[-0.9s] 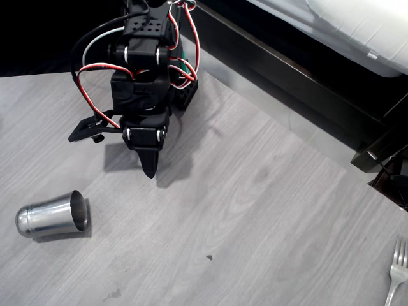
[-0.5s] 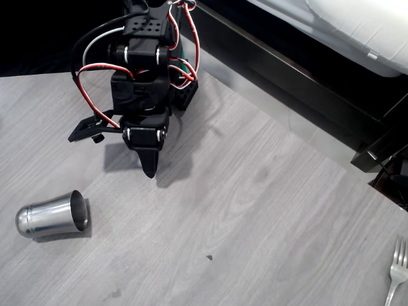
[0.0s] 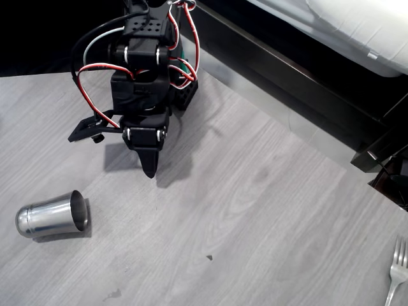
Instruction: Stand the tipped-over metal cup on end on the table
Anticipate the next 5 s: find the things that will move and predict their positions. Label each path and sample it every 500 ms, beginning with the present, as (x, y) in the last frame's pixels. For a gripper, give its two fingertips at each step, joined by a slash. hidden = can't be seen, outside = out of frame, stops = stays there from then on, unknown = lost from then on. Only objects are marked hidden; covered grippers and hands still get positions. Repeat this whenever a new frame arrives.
metal cup: (53, 215) (53, 215) (53, 215) (53, 215) (53, 215) (53, 215) (53, 216) (53, 217) (53, 218) (61, 224) (80, 236)
gripper: (151, 178)/(151, 178) (156, 178)/(156, 178) (144, 179)/(144, 180) (51, 182)/(48, 186) (14, 214)/(10, 227) (21, 192)/(16, 225) (35, 198)/(32, 230) (38, 205)/(35, 238) (43, 213)/(41, 239) (42, 216)/(39, 239) (73, 249)/(82, 271)

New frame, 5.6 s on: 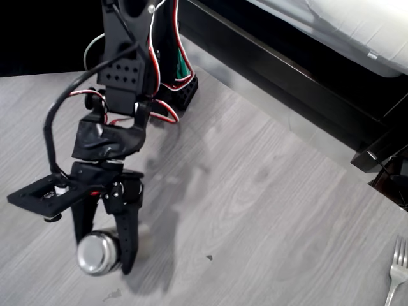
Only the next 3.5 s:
metal cup: (104, 251) (111, 261) (118, 270) (126, 275) stops
gripper: (87, 264)/(111, 273) (84, 281)/(112, 287) (96, 285)/(123, 290) (107, 284)/(137, 290) (91, 284)/(132, 291) (63, 247)/(63, 248) (145, 197)/(145, 197) (157, 184)/(157, 185)

